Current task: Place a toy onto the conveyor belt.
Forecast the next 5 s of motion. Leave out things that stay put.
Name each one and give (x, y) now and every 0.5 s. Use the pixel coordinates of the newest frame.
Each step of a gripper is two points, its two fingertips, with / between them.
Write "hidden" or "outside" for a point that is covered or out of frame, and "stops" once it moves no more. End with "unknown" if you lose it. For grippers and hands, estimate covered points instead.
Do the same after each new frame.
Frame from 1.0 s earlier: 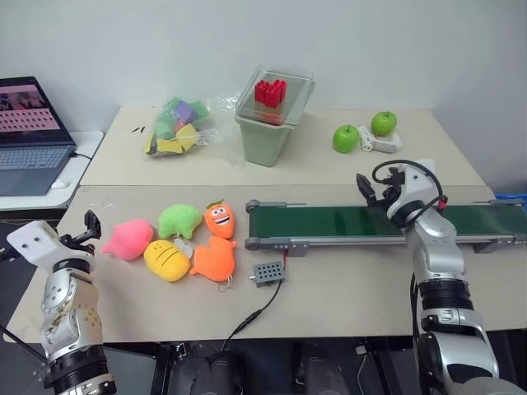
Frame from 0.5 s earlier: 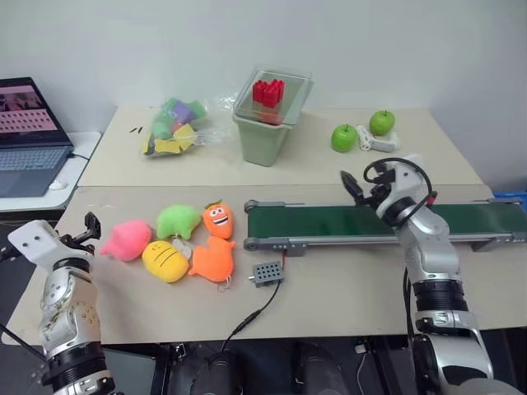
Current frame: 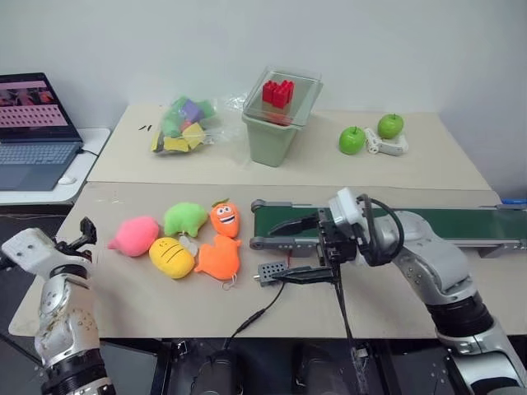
pink plush toy: (135, 236) (135, 236) (133, 237) (140, 233) (153, 225) (145, 227) (127, 156) (268, 190) (276, 198) (284, 205) (287, 217)
left gripper: (86, 218)/(90, 228) (98, 233)/(104, 251) (113, 246)/(119, 270) (128, 219)/(132, 244) (152, 216)/(153, 240) (145, 224)/(147, 235) (132, 161)/(130, 170) (267, 185)/(262, 196) (274, 192)/(269, 201) (282, 198)/(276, 206) (287, 194)/(276, 216)
right gripper: (268, 233)/(272, 276) (270, 233)/(273, 274) (274, 230)/(275, 269) (280, 224)/(277, 262) (283, 221)/(278, 258) (285, 221)/(279, 258) (286, 221)/(279, 257) (306, 206)/(296, 237) (313, 205)/(301, 236) (319, 204)/(305, 236) (323, 204)/(307, 235)

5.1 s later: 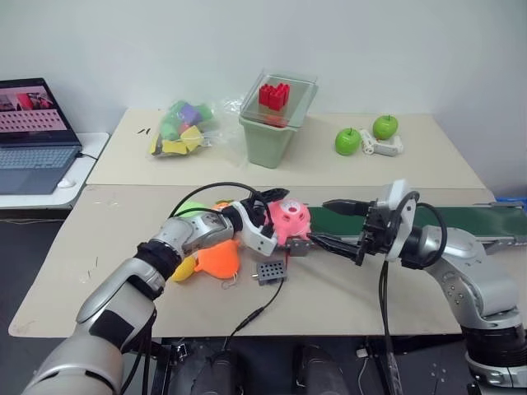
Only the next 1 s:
pink plush toy: (287, 220) (285, 216) (327, 218)
left gripper: (288, 192)/(275, 219) (268, 182)/(263, 207) (180, 161)/(182, 179)

